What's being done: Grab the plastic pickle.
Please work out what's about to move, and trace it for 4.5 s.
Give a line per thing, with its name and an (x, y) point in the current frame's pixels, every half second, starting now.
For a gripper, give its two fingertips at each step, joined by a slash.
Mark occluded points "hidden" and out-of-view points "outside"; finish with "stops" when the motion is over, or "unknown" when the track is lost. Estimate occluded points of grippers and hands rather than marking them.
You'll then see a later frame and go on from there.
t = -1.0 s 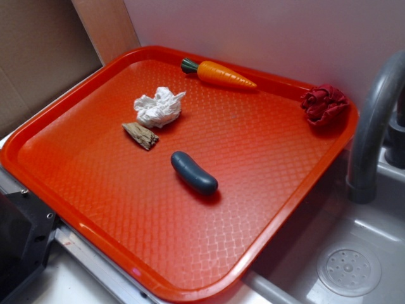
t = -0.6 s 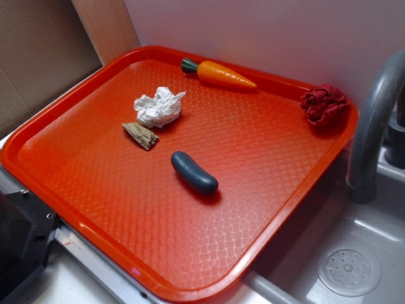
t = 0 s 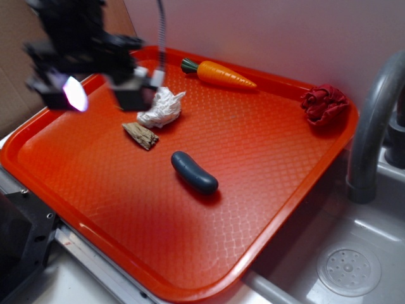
dark green plastic pickle: (194, 174) (192, 175) (215, 179) (217, 200) (237, 199) (261, 192) (266, 189) (266, 187) (266, 178) (216, 134)
robot's right gripper: (86, 105)/(141, 105) (147, 153)/(201, 147) (174, 174)/(219, 169) (156, 135)/(176, 135) (132, 76)/(152, 81) (184, 116)/(211, 150) (243, 153)/(259, 192) (256, 171)/(270, 213) (247, 171)/(258, 200) (221, 138)/(228, 164)

